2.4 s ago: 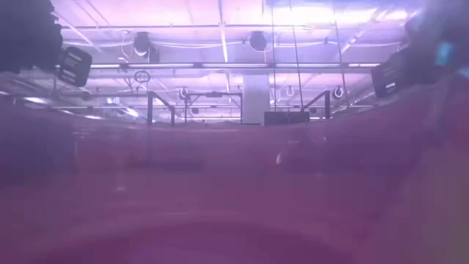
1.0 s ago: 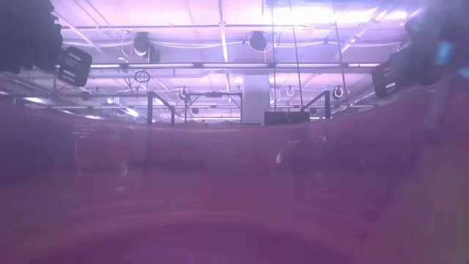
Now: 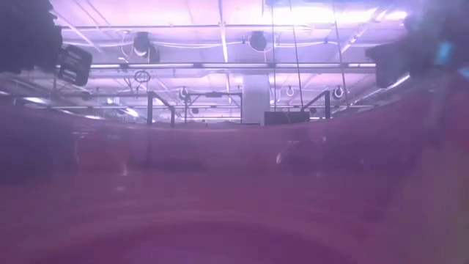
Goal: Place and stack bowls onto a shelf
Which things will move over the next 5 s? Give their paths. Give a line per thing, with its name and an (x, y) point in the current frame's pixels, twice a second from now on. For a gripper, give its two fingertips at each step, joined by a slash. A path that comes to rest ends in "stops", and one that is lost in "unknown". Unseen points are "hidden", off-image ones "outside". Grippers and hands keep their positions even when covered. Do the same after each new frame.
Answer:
robot's left gripper: (52, 30)/(46, 27) outside outside outside outside outside outside outside outside (193, 17)/(189, 11) (213, 73)/(207, 71)
robot's right gripper: (376, 68)/(376, 68) (381, 61)/(381, 61) (395, 53)/(395, 53) stops

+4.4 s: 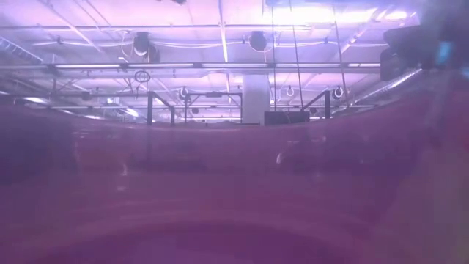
pink bowl: (239, 153) (239, 153) (239, 153) (239, 153) (239, 153) (231, 136) (221, 116) (210, 96) (195, 118) (192, 132) (192, 136)
robot's left gripper: (187, 6)/outside (207, 66)/(201, 65) (222, 82)/(216, 80) (227, 120)/(221, 120) (229, 141)/(222, 142) (232, 150)/(231, 150) (236, 105)/(236, 105) (219, 93)/(219, 93) (205, 115)/(205, 115) (204, 132)/(204, 132) (203, 132)/(205, 132)

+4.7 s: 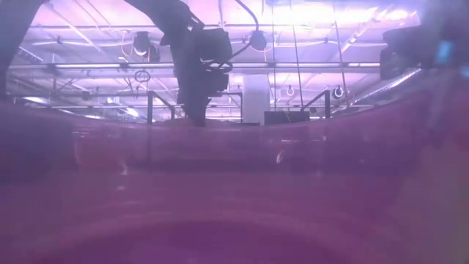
robot's left gripper: (204, 132)/(204, 132) (202, 132)/(204, 132) (209, 101)/(210, 100) (188, 58)/(189, 56) (183, 35)/(183, 31) (177, 16)/(176, 11) (177, 14)/(177, 9) (175, 9)/(174, 4) (170, 2)/outside outside outside
robot's right gripper: (395, 55)/(395, 55) (395, 55)/(395, 55) (394, 54)/(394, 54) (394, 55)/(394, 55) (382, 72)/(382, 72) (419, 51)/(419, 51) outside (462, 146)/(446, 148) outside/(453, 168) (454, 167)/(454, 167) (362, 74)/(362, 74)

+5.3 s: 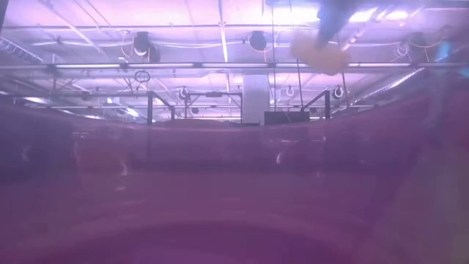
yellow bowl: (320, 55) (302, 91) (283, 128) (276, 140) (273, 144) stops
dark gray bowl: (31, 153) (31, 153) (31, 153) (31, 153) (31, 153) (31, 153) (31, 153) (31, 153) (31, 153) (75, 109) (119, 66)
robot's left gripper: outside outside outside outside outside (124, 7)/(126, 1) (35, 77)/(39, 77) (22, 111)/(27, 112) (14, 138)/(17, 140) (21, 139)/(21, 139) (120, 56)/(121, 56)
robot's right gripper: (316, 57)/(316, 57) (279, 93)/(279, 93) (284, 131)/(284, 131) (283, 138)/(283, 138) (282, 110)/(281, 107) (291, 35)/(291, 34) (300, 9)/(300, 8) (296, 16)/(296, 15) (295, 25)/(295, 23) stops

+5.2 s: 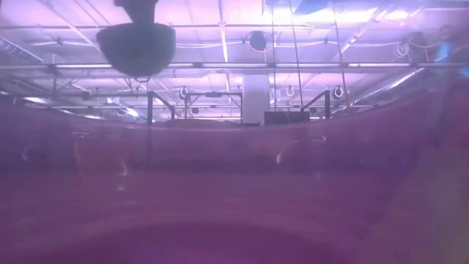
dark gray bowl: (136, 49) (184, 55) (202, 92) (199, 112) (198, 122) stops
robot's left gripper: (150, 44)/(150, 44) (197, 53)/(197, 53) (210, 89)/(210, 89) (205, 115)/(205, 115) (204, 117)/(205, 117) (196, 67)/(198, 66) (144, 42)/(149, 42) (109, 87)/(112, 88) (82, 114)/(83, 115) (77, 132)/(77, 134) (79, 136)/(79, 138)

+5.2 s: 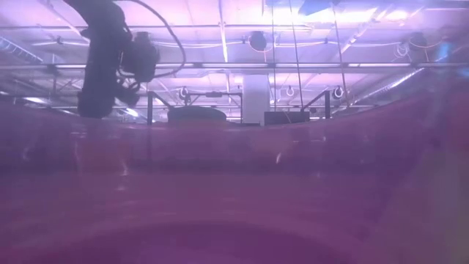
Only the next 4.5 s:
red bowl: (102, 154) (102, 154) (108, 132) (133, 65) (179, 58) (193, 87) (192, 100) (188, 107) (190, 109) (191, 110)
robot's left gripper: (91, 138)/(91, 139) (85, 147)/(85, 149) (100, 127)/(100, 127) (143, 50)/(143, 50) (192, 47)/(192, 47) (200, 79)/(200, 79) (198, 87)/(198, 87) (194, 101)/(194, 101) (194, 84)/(195, 83) (182, 39)/(183, 38)
robot's right gripper: (302, 23)/(302, 20) (302, 23)/(302, 20) (302, 23)/(302, 20) (302, 23)/(302, 20) (302, 23)/(302, 21) (303, 24)/(303, 22) (303, 25)/(304, 23) (303, 25)/(304, 23) (307, 25)/(307, 23) (348, 41)/(347, 41)

